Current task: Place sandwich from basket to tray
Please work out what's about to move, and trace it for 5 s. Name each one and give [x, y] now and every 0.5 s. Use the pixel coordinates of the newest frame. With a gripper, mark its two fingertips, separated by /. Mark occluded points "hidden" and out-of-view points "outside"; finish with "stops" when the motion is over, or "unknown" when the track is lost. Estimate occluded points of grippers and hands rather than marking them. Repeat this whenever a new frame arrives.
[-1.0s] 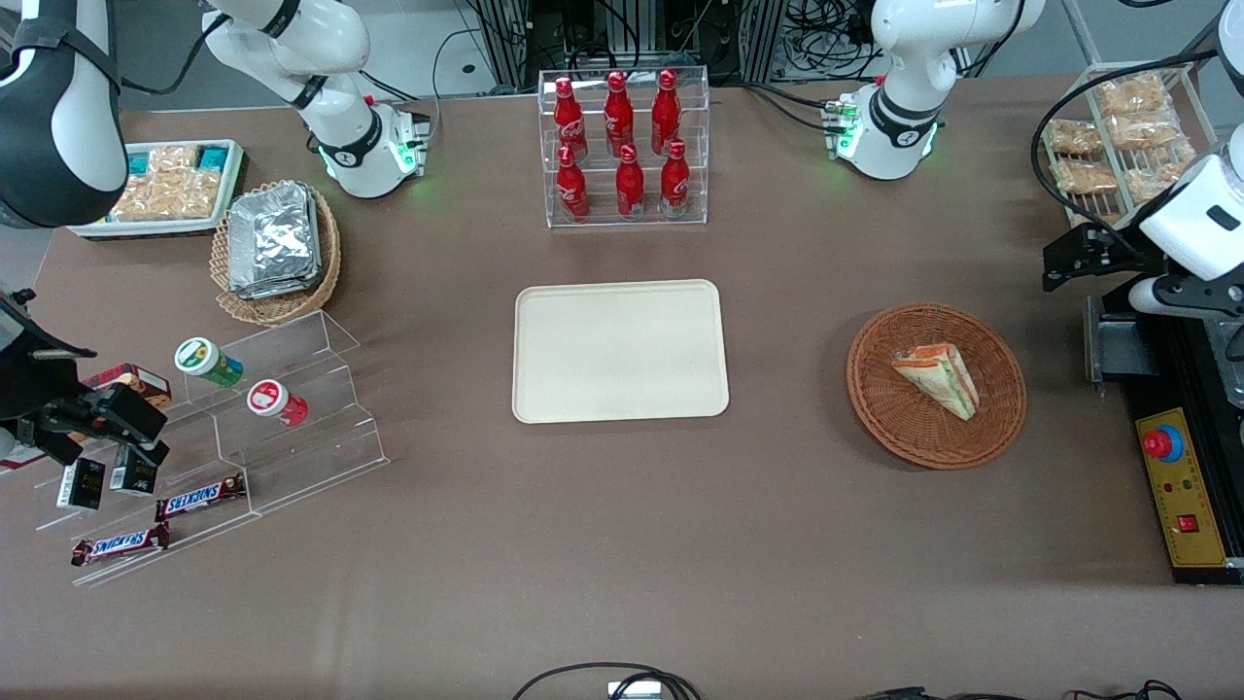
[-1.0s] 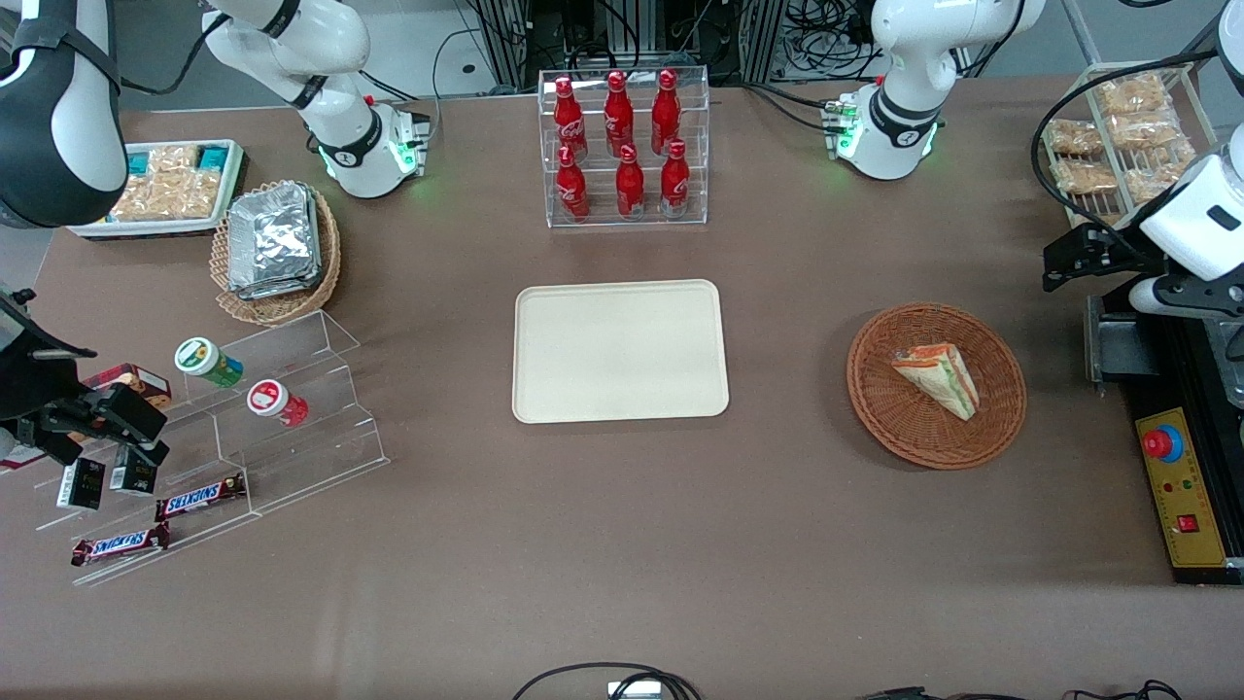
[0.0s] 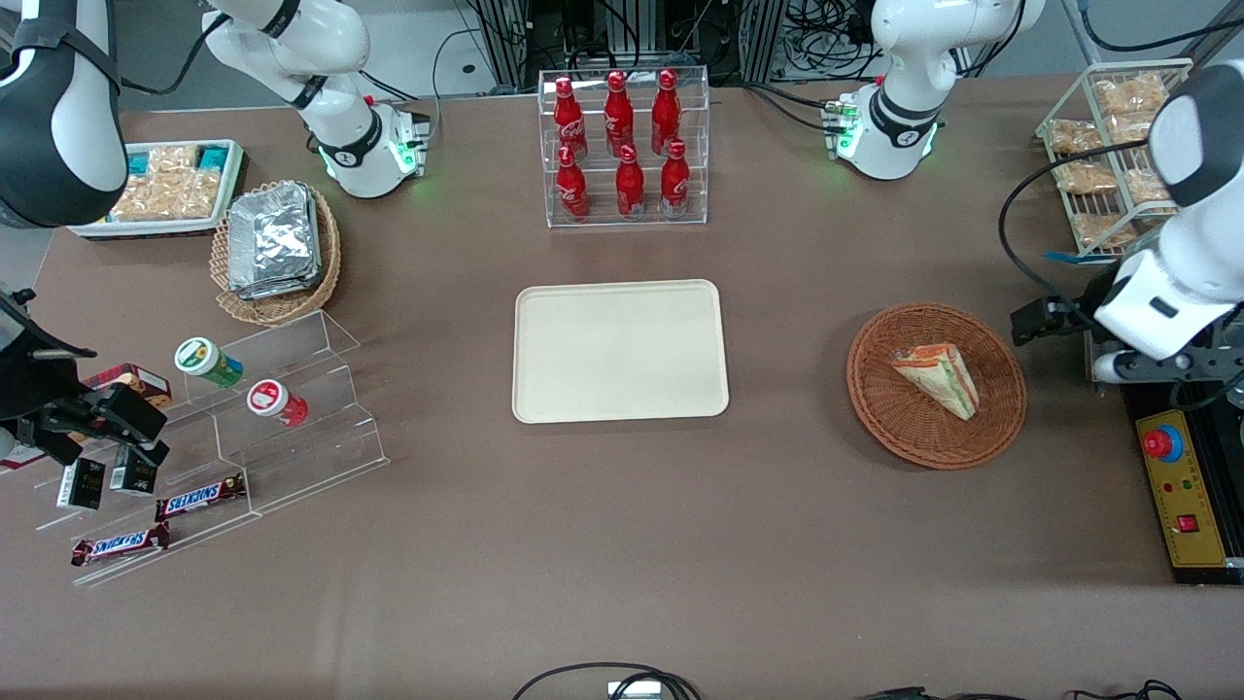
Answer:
wrapped triangular sandwich: [939, 377] [939, 377] [939, 377] [939, 377] [939, 377] [939, 377] [941, 377] [957, 379] [902, 380] [814, 369] [737, 353]
gripper: [1020, 337]/[1093, 334] [979, 351]/[1041, 340] [950, 361]/[1002, 340] [938, 371]/[983, 344] [926, 379]/[966, 350] [917, 381]/[955, 351] [927, 376]/[943, 363] [950, 370]/[960, 363] [892, 367]/[904, 362] [796, 340]/[806, 338] [722, 327]/[732, 327]

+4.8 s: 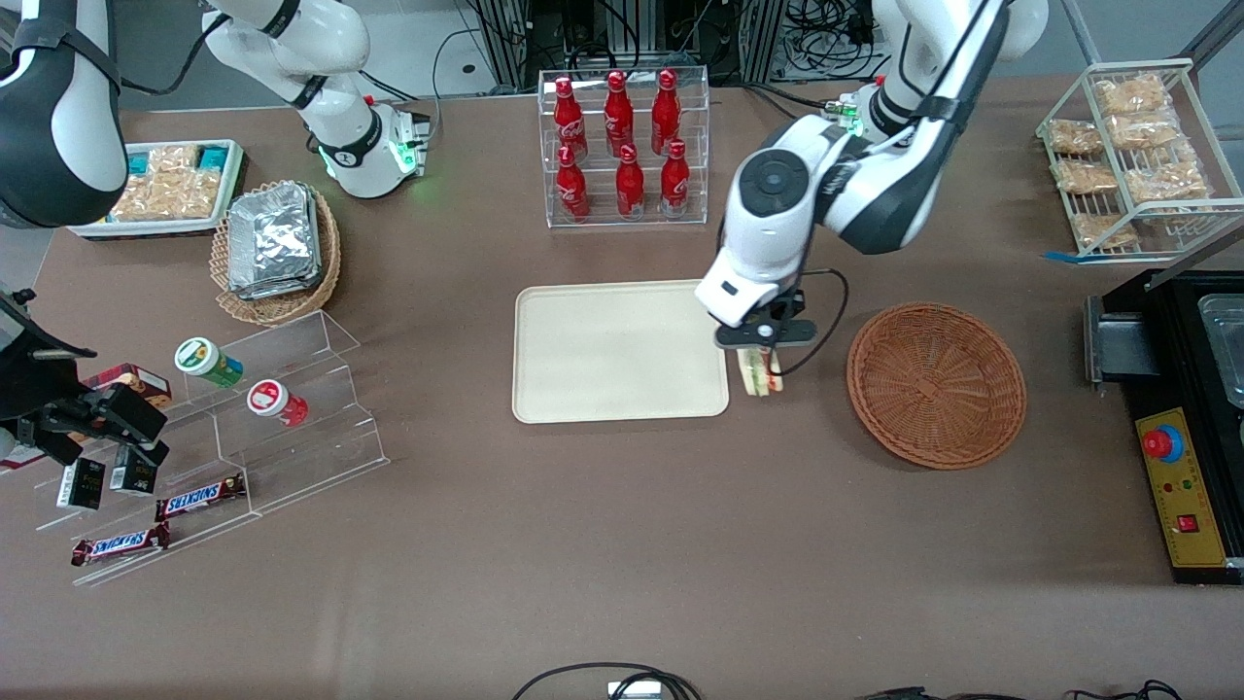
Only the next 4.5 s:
wrapped triangular sandwich: [758, 356] [711, 350] [674, 345] [671, 343] [668, 340] [667, 338] hidden hidden [667, 338] [667, 338]
gripper: [748, 329]/[759, 329] [690, 330]/[700, 330] [664, 326]/[673, 326] [663, 322]/[671, 323] [657, 322]/[679, 323] [640, 325]/[688, 325] [656, 361]/[709, 352] [738, 403]/[794, 380] [867, 411]/[927, 385] [975, 370]/[1045, 352]

